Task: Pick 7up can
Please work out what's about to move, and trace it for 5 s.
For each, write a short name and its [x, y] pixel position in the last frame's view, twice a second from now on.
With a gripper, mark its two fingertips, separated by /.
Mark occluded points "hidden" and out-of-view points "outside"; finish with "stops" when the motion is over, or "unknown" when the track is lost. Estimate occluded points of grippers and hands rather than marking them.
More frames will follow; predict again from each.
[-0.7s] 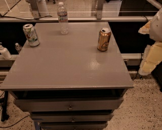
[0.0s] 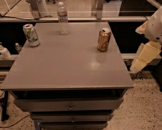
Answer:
robot gripper: [132, 70]/[136, 30] [110, 67]/[121, 33] [91, 65]/[105, 35] [83, 63]/[99, 35] [77, 63]/[94, 36] [62, 64]/[80, 37] [49, 63]/[67, 38] [38, 61]/[56, 37] [30, 56]/[48, 34] [25, 51]/[42, 30] [20, 47]/[38, 27]

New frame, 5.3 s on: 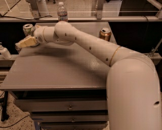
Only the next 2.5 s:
green and white 7up can: [31, 35] [29, 36] [27, 36] [30, 34] [38, 33] [45, 32]
robot gripper: [17, 45]/[35, 26] [17, 42]/[30, 28] [20, 38]/[27, 30] [23, 36]/[30, 28] [30, 35]/[38, 26] [37, 34]/[46, 25]

